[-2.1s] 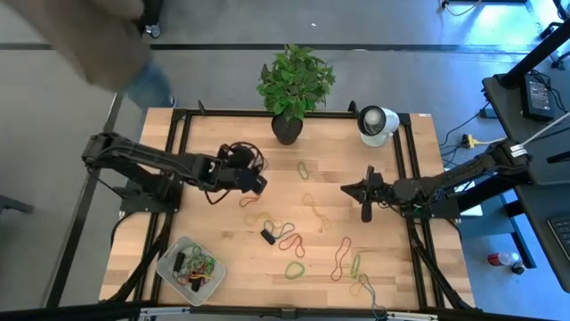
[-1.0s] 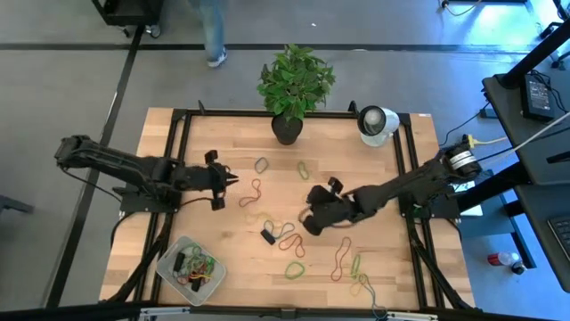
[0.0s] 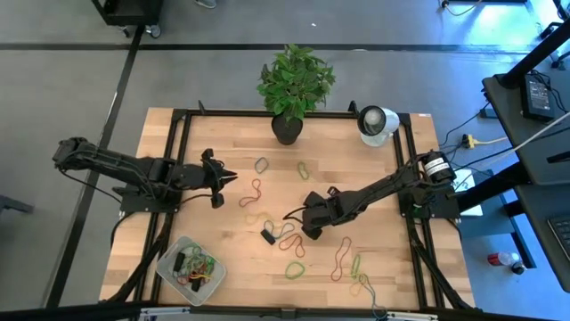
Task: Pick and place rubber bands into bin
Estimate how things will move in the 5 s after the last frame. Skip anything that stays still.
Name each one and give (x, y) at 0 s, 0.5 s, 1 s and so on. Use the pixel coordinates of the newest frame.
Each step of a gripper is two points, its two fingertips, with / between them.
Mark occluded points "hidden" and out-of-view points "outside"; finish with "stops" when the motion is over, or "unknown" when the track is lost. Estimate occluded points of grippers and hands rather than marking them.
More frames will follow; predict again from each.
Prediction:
robot's left gripper: (237, 175)/(238, 178) (248, 172)/(251, 183) (266, 180)/(267, 194) (269, 186)/(270, 193) (269, 194)/(269, 194) (260, 190)/(260, 190) (221, 200)/(221, 200) (198, 239)/(198, 239) (193, 257)/(193, 257) (190, 262)/(192, 264) (191, 260)/(195, 267)
robot's right gripper: (315, 210)/(316, 209) (284, 195)/(284, 195) (262, 187)/(262, 187) (261, 186)/(261, 186) (261, 187)/(261, 185) (284, 187)/(288, 177) (318, 185)/(322, 180) (329, 182)/(331, 180) (328, 181)/(330, 180) (326, 181)/(327, 180) (320, 198)/(320, 197)

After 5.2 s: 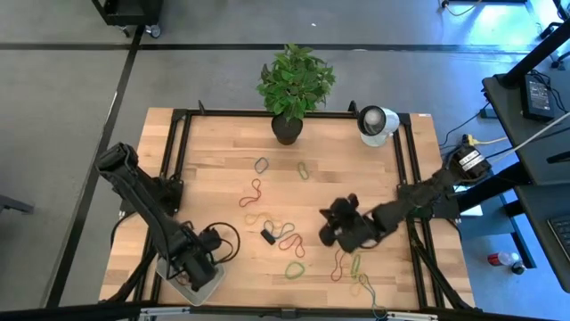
yellow rubber band: (263, 220) (263, 220) hidden hidden hidden hidden (249, 217) hidden hidden hidden (191, 270)
robot's left gripper: (198, 255)/(201, 261) (236, 247)/(236, 251) (274, 229)/(272, 240) (262, 207)/(262, 217) (260, 216)/(260, 217) (256, 208)/(256, 208) (231, 226)/(231, 226) (193, 261)/(193, 261) (191, 268)/(191, 268) (186, 264)/(192, 270) (223, 231)/(227, 238)
robot's right gripper: (320, 212)/(320, 212) (325, 246)/(325, 246) (326, 247)/(326, 247) (327, 251)/(327, 251) (322, 243)/(322, 242) (329, 242)/(329, 241) (339, 226)/(339, 226) (342, 224)/(342, 224) stops

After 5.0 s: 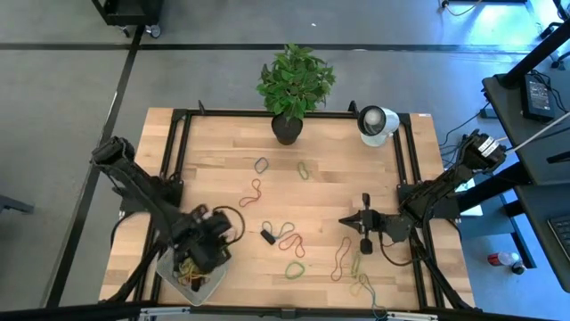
red rubber band: (340, 259) (340, 259) (340, 259) (340, 259) (340, 259) (340, 259) hidden hidden (247, 190) (252, 188) (255, 187)
robot's left gripper: (223, 231)/(227, 238) (244, 201)/(244, 204) (249, 189)/(249, 190) (239, 175)/(239, 175) (219, 179)/(219, 179) (216, 184)/(216, 184) (216, 182)/(216, 182) (211, 179)/(211, 179) (230, 184)/(227, 195) (255, 181)/(255, 193) (258, 171)/(259, 181)
robot's right gripper: (339, 222)/(339, 221) (311, 192)/(311, 192) (316, 176)/(317, 175) (352, 210)/(352, 210) (357, 240)/(358, 239) (349, 244)/(354, 242) (341, 238)/(341, 238) (291, 216)/(291, 216) (251, 189)/(251, 189) (253, 183)/(253, 183) (257, 182)/(257, 182)

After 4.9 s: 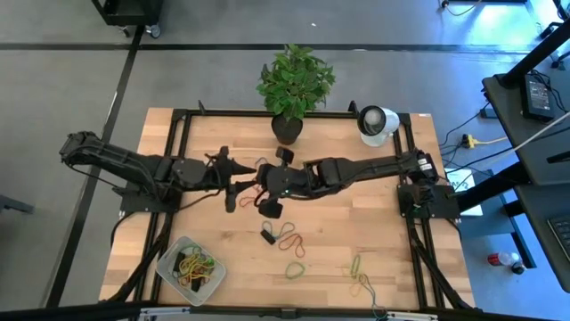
red rubber band: (256, 187) (254, 187) (250, 190) (222, 212) (198, 232) (187, 250) (194, 264) (198, 269) stops
robot's left gripper: (257, 170)/(259, 180) (256, 174)/(257, 183) (253, 192)/(253, 192) (229, 204)/(229, 204) (194, 236)/(194, 236) (178, 253)/(178, 253) (177, 264)/(179, 267) (192, 252)/(197, 259) (235, 199)/(237, 202) (244, 188)/(244, 188) (234, 178)/(234, 178)
robot's right gripper: (257, 182)/(257, 182) (252, 179)/(252, 179) (258, 182)/(259, 180) (300, 198)/(304, 192) (315, 210)/(315, 210) (333, 205)/(333, 204) (331, 205)/(331, 205) (330, 205)/(330, 205) (325, 200)/(325, 200) (313, 189)/(313, 189) (274, 177)/(274, 176)

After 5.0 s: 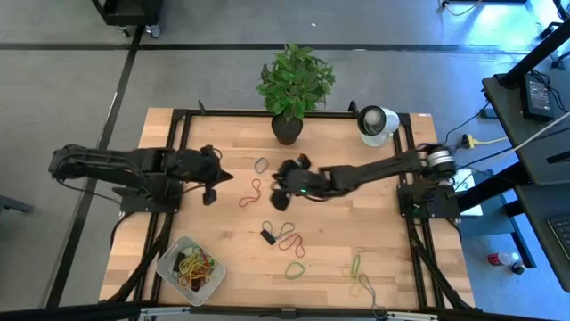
blue rubber band: (261, 165) hidden hidden hidden (314, 190) (304, 193) (291, 196) (284, 196) (277, 196) (276, 197) (274, 202)
robot's left gripper: (234, 178)/(234, 178) (224, 174)/(224, 174) (224, 174)/(224, 174) (229, 183)/(229, 183) (251, 191)/(251, 191) (270, 192)/(270, 195) (278, 181)/(279, 194) (278, 185)/(278, 198) (277, 193)/(276, 198) stops
robot's right gripper: (274, 177)/(274, 176) (252, 171)/(257, 166) (261, 180)/(266, 174) (277, 183)/(277, 183) (309, 193)/(309, 193) (301, 198)/(301, 198) (286, 201)/(286, 201) (277, 196)/(277, 196) (277, 196)/(277, 196) (277, 196)/(277, 196) (295, 196)/(297, 188)

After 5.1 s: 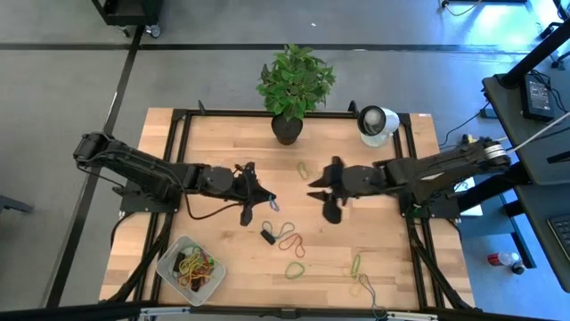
blue rubber band: (273, 203) (256, 210) (220, 241) hidden hidden hidden hidden hidden (198, 266) stops
robot's left gripper: (276, 197)/(276, 197) (260, 204)/(260, 204) (219, 236)/(219, 236) (196, 260)/(196, 260) (187, 272)/(190, 274) (195, 260)/(203, 266) (243, 206)/(246, 212) (253, 194)/(253, 194) (241, 178)/(241, 178) (241, 178)/(241, 178) (249, 182)/(249, 182)
robot's right gripper: (306, 195)/(308, 187) (341, 205)/(342, 203) (342, 210)/(343, 208) (342, 210)/(342, 208) (339, 210)/(340, 208) (339, 210)/(339, 208) (331, 207)/(331, 205) (302, 197)/(303, 196) (301, 173)/(305, 170) (302, 177)/(307, 174) (313, 181)/(314, 181)

